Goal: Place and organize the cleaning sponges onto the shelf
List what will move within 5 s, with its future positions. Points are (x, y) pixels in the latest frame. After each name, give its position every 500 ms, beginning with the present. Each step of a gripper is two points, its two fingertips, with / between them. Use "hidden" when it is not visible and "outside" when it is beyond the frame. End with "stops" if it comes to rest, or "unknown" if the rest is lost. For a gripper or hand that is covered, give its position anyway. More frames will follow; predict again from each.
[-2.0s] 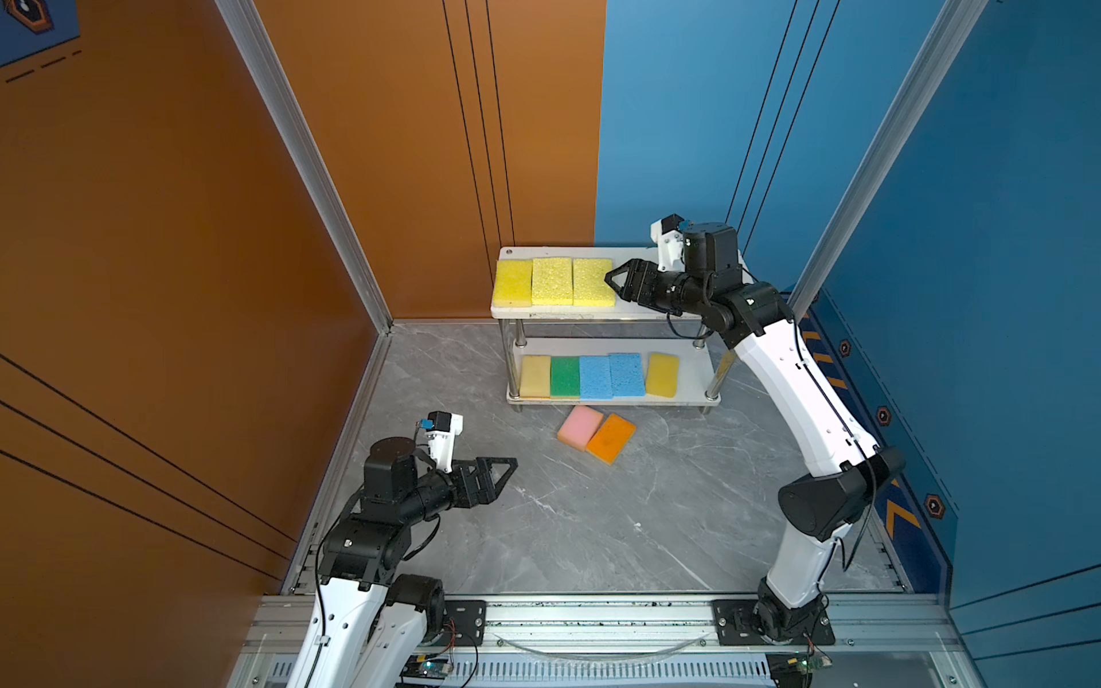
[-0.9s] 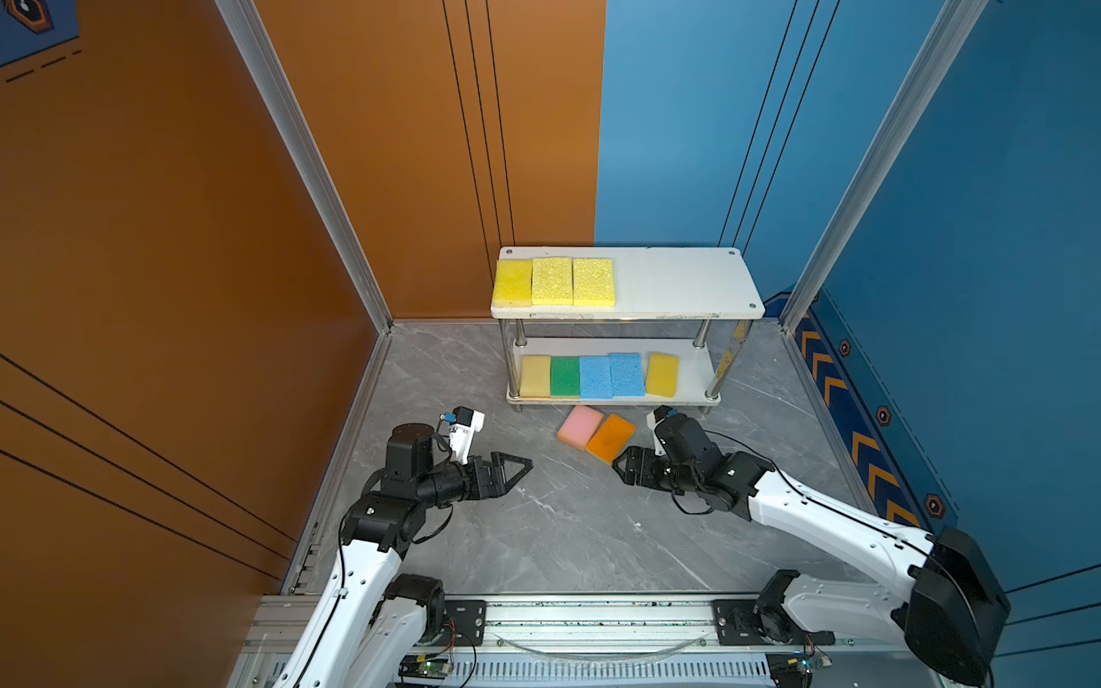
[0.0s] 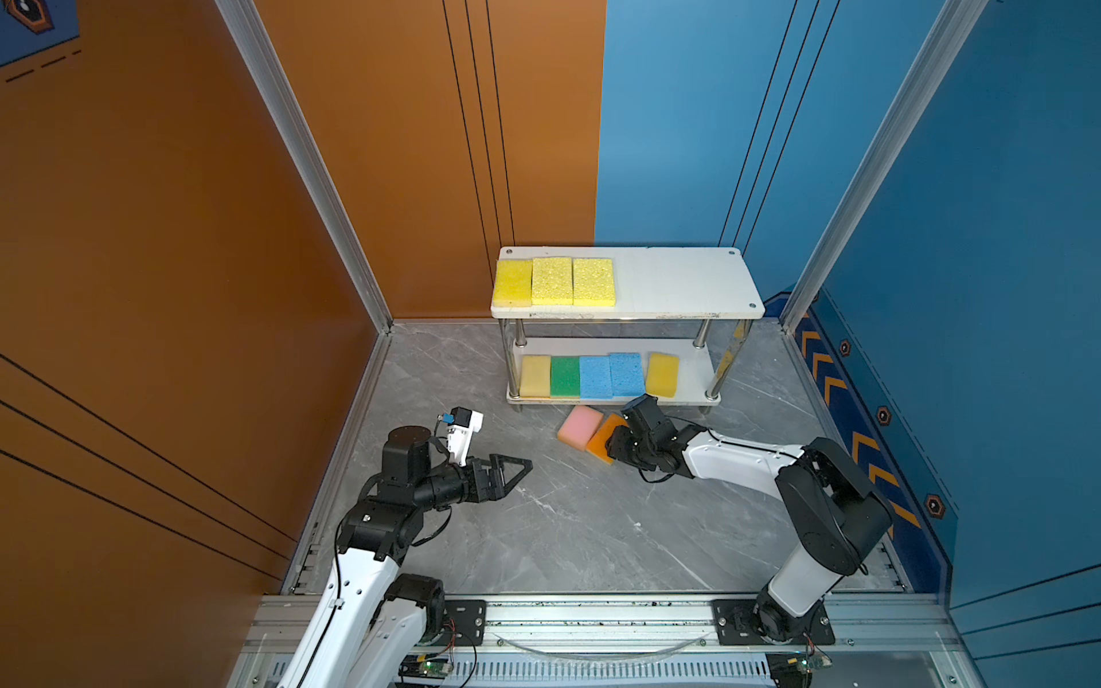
orange sponge: (611, 439) (609, 439) (609, 437) (608, 437) (609, 440) (612, 444) (614, 447) (607, 456) (601, 462) (593, 459) (586, 455)
robot's left gripper: (504, 467)/(530, 466) (504, 467)/(530, 466) (504, 467)/(530, 466) (504, 467)/(530, 466) (504, 467)/(531, 466) (536, 472)/(559, 472) (576, 459)/(598, 458) (590, 447)/(604, 446) (595, 440)/(598, 440) (580, 433)/(584, 432) (574, 433)/(577, 431)
robot's right gripper: (607, 445)/(624, 452) (607, 440)/(622, 447) (609, 442)/(622, 448) (614, 443)/(618, 444) (627, 461)/(629, 461) (636, 452)/(638, 452) (629, 454)/(630, 453) (621, 464)/(623, 464) (616, 466)/(625, 463) (623, 458)/(643, 461) (609, 467)/(628, 469)

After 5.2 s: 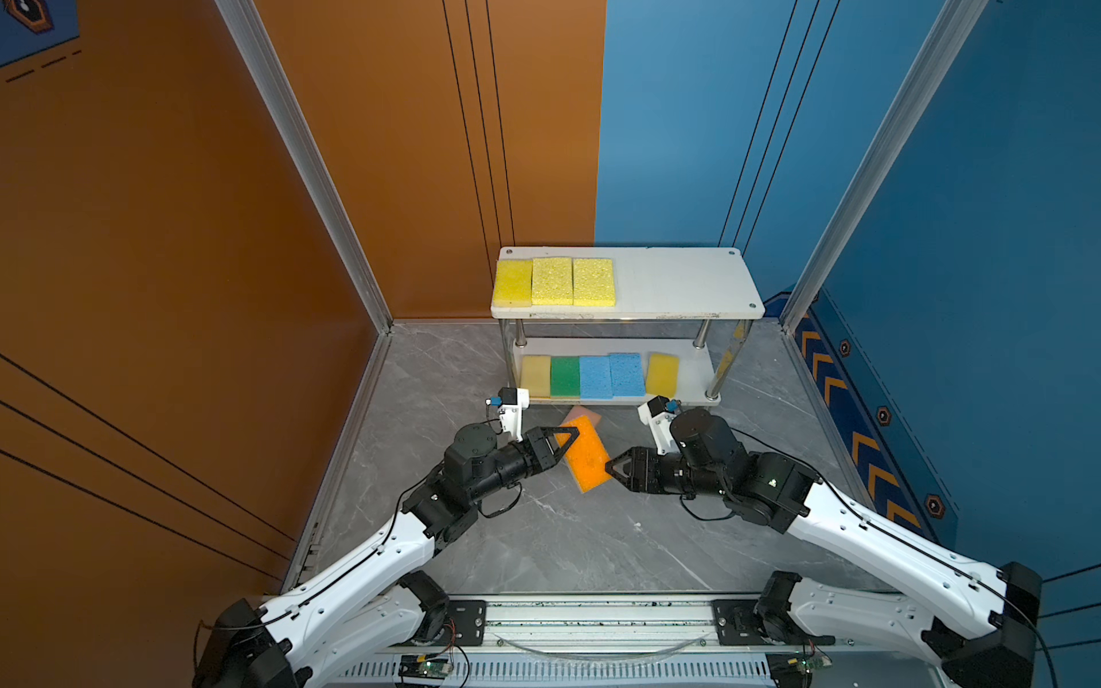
orange sponge: (583, 454) (583, 454) (599, 433) (618, 408) (643, 355) (670, 273) (648, 269) (635, 268) (634, 273) (633, 281) (631, 282)
robot's left gripper: (573, 433)/(577, 431) (573, 433)/(577, 431) (572, 433)/(576, 431) (535, 428)/(547, 420) (514, 449)/(526, 439) (513, 460)/(526, 449) (509, 468)/(524, 457) stops
robot's right gripper: (606, 468)/(623, 470) (603, 472)/(613, 473) (607, 473)/(608, 473) (626, 456)/(627, 456) (683, 377)/(684, 378) (688, 299)/(689, 300) (656, 288)/(657, 288) (655, 291)/(655, 292) (653, 300)/(654, 300) (646, 298)/(657, 305) (646, 295)/(662, 305)

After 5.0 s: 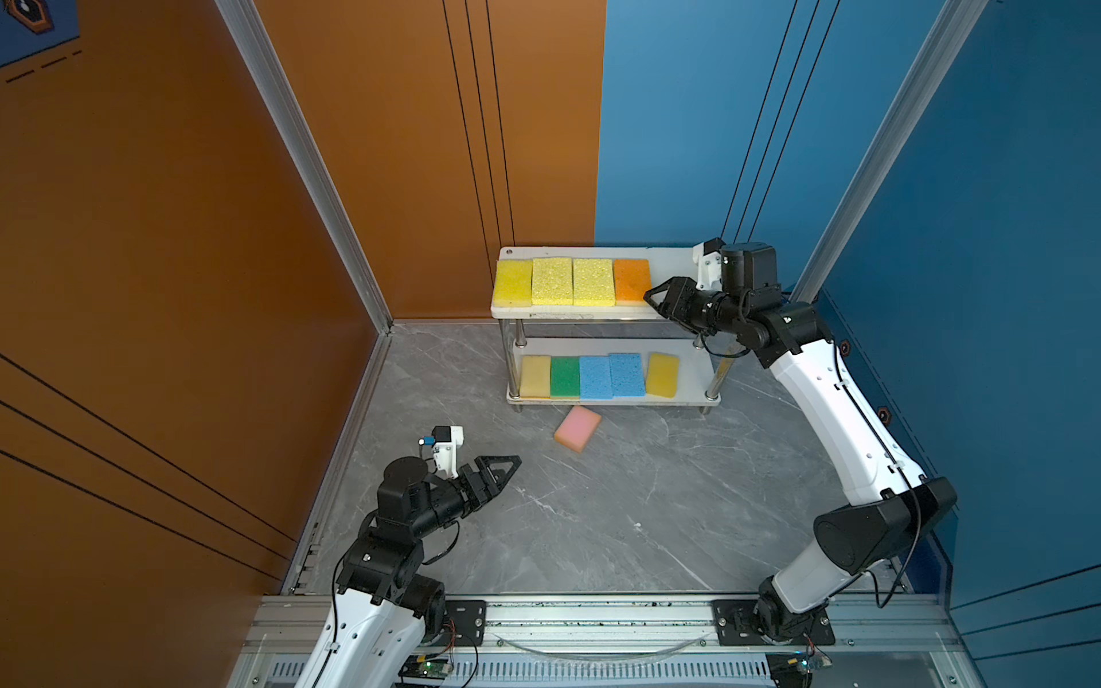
robot's right gripper: (646, 295)/(662, 305) (645, 295)/(663, 306) (643, 289)/(669, 306) (643, 294)/(668, 310) (652, 324)/(672, 341) (653, 366)/(674, 385) (651, 394)/(676, 413) (632, 426)/(663, 445) (591, 449)/(629, 460) (568, 453)/(607, 458) (575, 443)/(605, 449)

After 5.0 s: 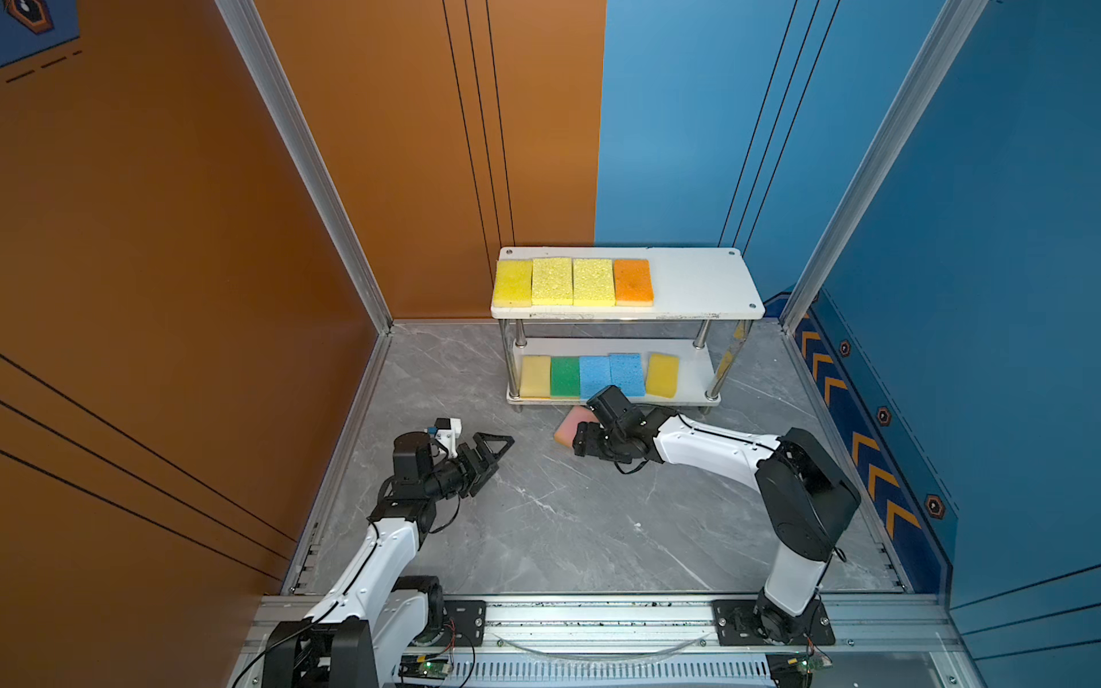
pink sponge: (578, 428) (578, 428) (578, 428) (576, 427) (585, 441) (610, 459) (628, 472) (622, 480) (608, 487) (595, 494) (594, 488)
robot's left gripper: (497, 464)/(512, 440) (497, 465)/(512, 440) (497, 464)/(512, 440) (496, 464)/(511, 440) (496, 464)/(511, 440) (531, 481)/(550, 465) (561, 491)/(583, 482) (579, 482)/(598, 477) (584, 480)/(597, 475) (589, 478)/(594, 475) (591, 472)/(592, 472)
robot's right gripper: (575, 443)/(605, 449) (584, 437)/(603, 442) (582, 430)/(599, 435) (585, 426)/(593, 429) (593, 437)/(594, 437) (621, 461)/(622, 461) (646, 471)/(647, 471) (632, 480)/(633, 480) (612, 490)/(612, 489) (607, 489)/(608, 489) (603, 487)/(613, 483)

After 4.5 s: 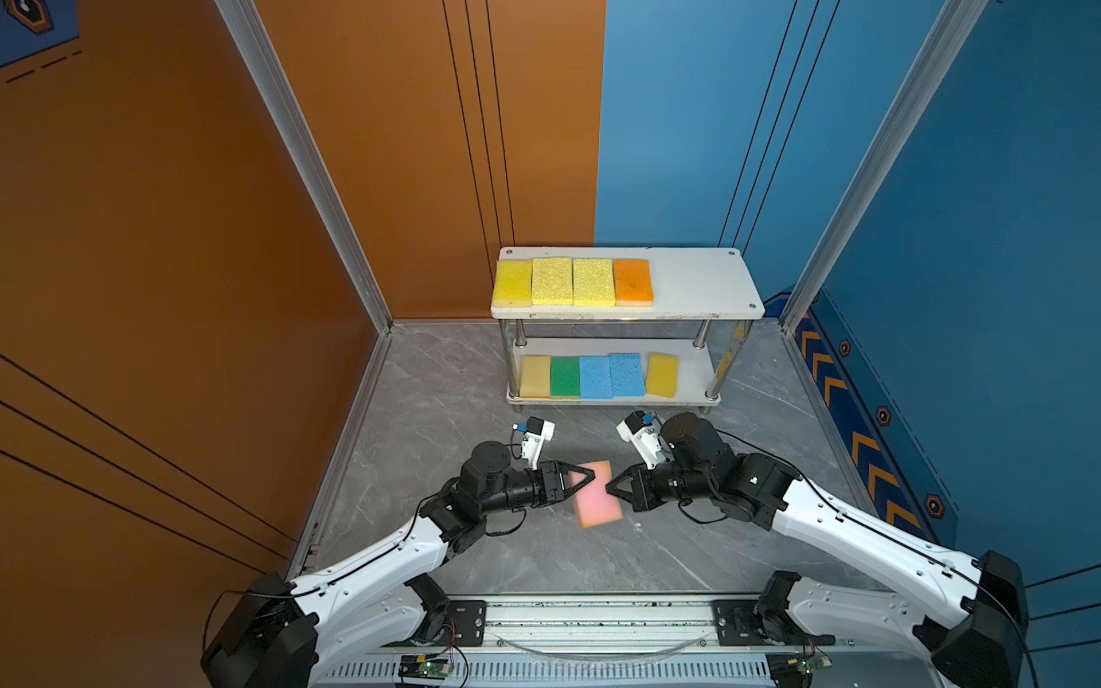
pink sponge: (595, 494) (594, 488) (579, 473) (571, 466) (571, 466) (571, 466) (588, 451) (617, 404) (648, 344) (679, 284) (682, 274)
robot's left gripper: (589, 478)/(594, 475) (591, 472)/(592, 472) (567, 453)/(568, 453) (562, 451)/(562, 451) (562, 451)/(562, 451) (561, 452)/(563, 451) (538, 454)/(553, 440) (510, 473)/(526, 456) (511, 484)/(528, 465) stops
robot's right gripper: (607, 489)/(608, 489) (603, 487)/(613, 483) (608, 468)/(631, 465) (584, 479)/(604, 476) (585, 481)/(595, 479) (589, 481)/(590, 481) (602, 472)/(602, 472) (653, 416)/(654, 416) (704, 349)/(704, 349) (702, 300)/(703, 300) (693, 296)/(694, 297)

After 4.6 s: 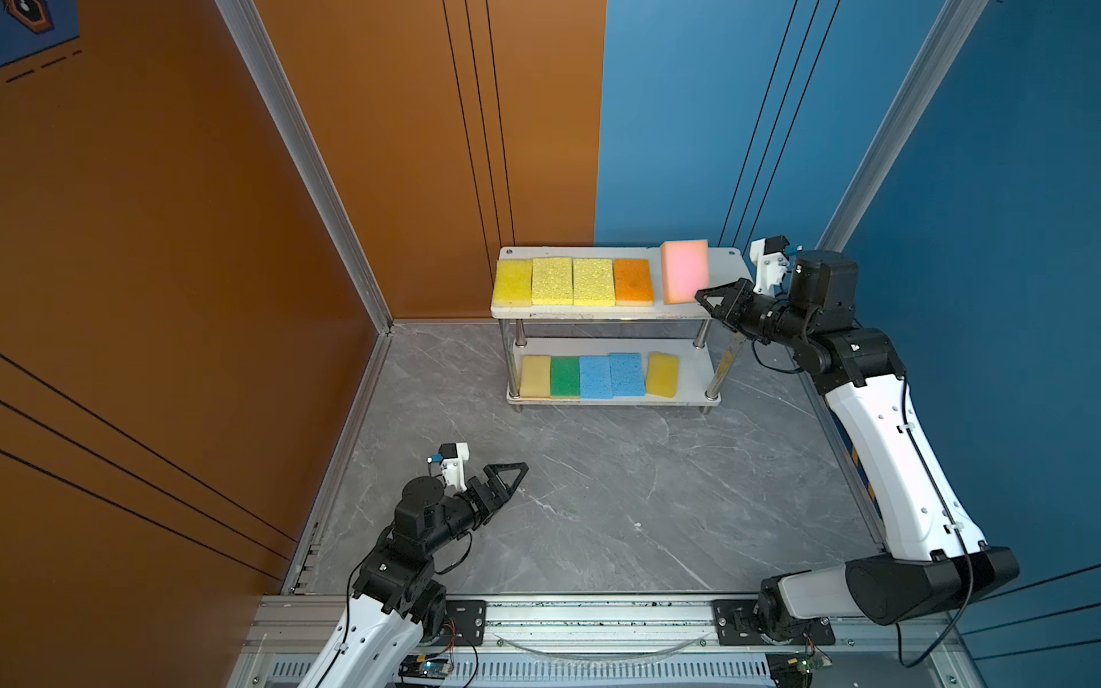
robot's right gripper: (698, 295)/(699, 295) (695, 296)/(695, 297) (692, 298)/(693, 299) (684, 295)/(695, 303) (680, 288)/(697, 301) (679, 282)/(697, 295) (633, 277)/(649, 288) (633, 274)/(650, 286) (637, 272)/(655, 285) (638, 271)/(658, 284) (682, 251)/(703, 265)

